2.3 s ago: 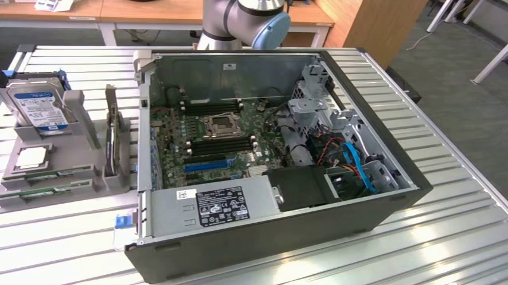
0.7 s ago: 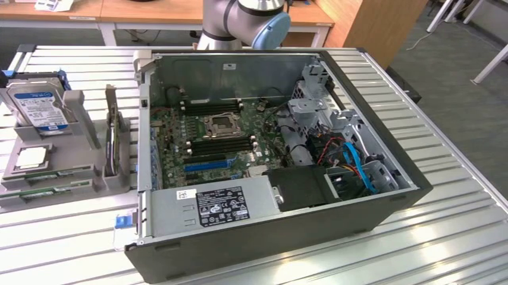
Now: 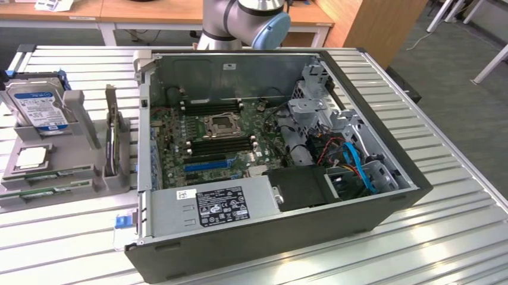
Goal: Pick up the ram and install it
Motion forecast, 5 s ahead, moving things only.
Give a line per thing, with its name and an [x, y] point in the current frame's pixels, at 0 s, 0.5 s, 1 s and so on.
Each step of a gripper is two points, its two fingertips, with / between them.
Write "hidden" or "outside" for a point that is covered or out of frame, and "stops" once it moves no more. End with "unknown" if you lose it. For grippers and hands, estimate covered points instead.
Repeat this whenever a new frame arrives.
black robot gripper: [0, 89]/[0, 82] [0, 90]/[0, 82] [0, 91]/[0, 83] [0, 93]/[1, 84] [1, 97]/[4, 87] [3, 101]/[7, 90] [6, 105]/[10, 94] [9, 108]/[13, 97] [10, 112]/[15, 101] [12, 116]/[17, 104] [14, 119]/[19, 108]

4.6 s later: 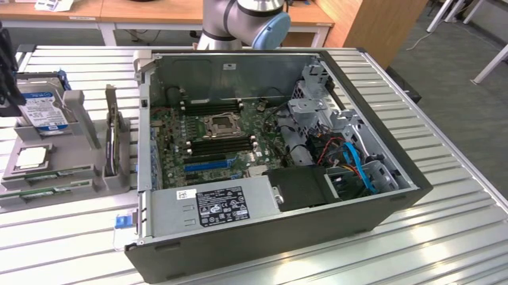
black robot gripper: [13, 116]/[17, 105] [14, 119]/[19, 108] [16, 122]/[21, 111] [17, 125]/[22, 114] [19, 127]/[24, 116] [21, 130]/[26, 119] [23, 132]/[27, 121] [25, 135]/[29, 123] [27, 137]/[30, 126] [28, 140]/[32, 129] [30, 142]/[33, 131]

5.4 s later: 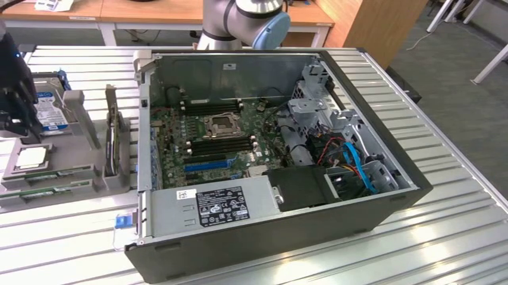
black robot gripper: [31, 144]/[34, 133] [33, 146]/[36, 135] [35, 148]/[37, 137] [36, 150]/[38, 139] [37, 152]/[40, 141] [38, 153]/[40, 142] [38, 155]/[40, 144] [37, 156]/[40, 145] [37, 159]/[39, 148] [35, 162]/[38, 150] [34, 165]/[37, 153]

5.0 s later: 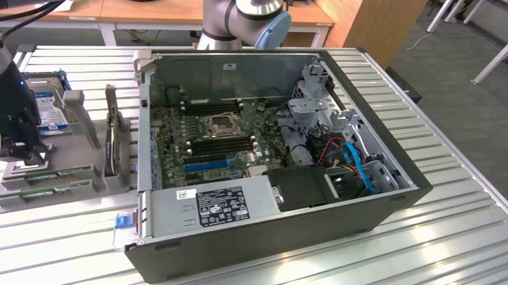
black robot gripper: [34, 165]/[37, 153] [34, 167]/[37, 155] [33, 169]/[36, 157] [33, 171]/[36, 159] [33, 171]/[36, 159] [33, 172]/[36, 160] [34, 173]/[37, 161] [35, 174]/[38, 162] [36, 175]/[39, 163] stops

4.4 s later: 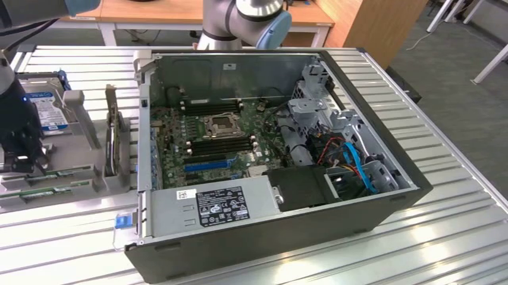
black robot gripper: [37, 177]/[39, 165] [37, 177]/[39, 166] [37, 178]/[39, 167] [37, 179]/[40, 167] [37, 181]/[40, 169] [37, 182]/[40, 170] [37, 183]/[40, 171] [39, 184]/[42, 172] [40, 185]/[43, 173] stops

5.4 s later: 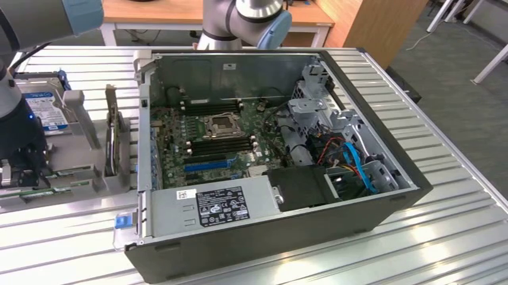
black robot gripper: [42, 188]/[45, 177] [42, 189]/[45, 177] [42, 190]/[46, 178] [43, 190]/[46, 178] [44, 191]/[47, 179] [45, 192]/[48, 180] [46, 193]/[49, 181] [48, 193]/[50, 181] [50, 193]/[52, 181] stops

